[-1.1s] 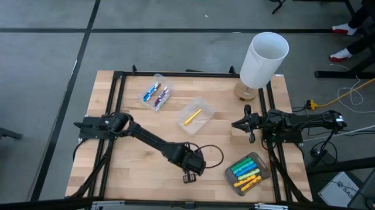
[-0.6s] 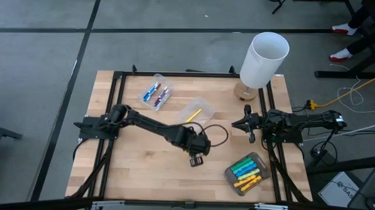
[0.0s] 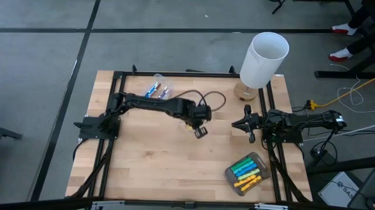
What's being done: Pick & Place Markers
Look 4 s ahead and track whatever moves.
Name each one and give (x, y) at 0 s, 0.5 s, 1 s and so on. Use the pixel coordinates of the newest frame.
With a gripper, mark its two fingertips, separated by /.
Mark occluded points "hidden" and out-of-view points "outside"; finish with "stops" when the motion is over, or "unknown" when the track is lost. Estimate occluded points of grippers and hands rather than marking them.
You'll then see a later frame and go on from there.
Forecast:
yellow marker: (192, 121) (193, 111) (192, 113) stops
yellow marker: (193, 117) (193, 117) (193, 117) (193, 118) (195, 120) (198, 124) stops
robot's left gripper: (199, 124)/(199, 124) (196, 111)/(197, 111) (193, 114)/(194, 115) (192, 116)/(193, 116) (192, 115)/(194, 118) (192, 119)/(194, 122) (194, 122)/(194, 124) (194, 125)/(194, 125) (186, 126)/(186, 126)

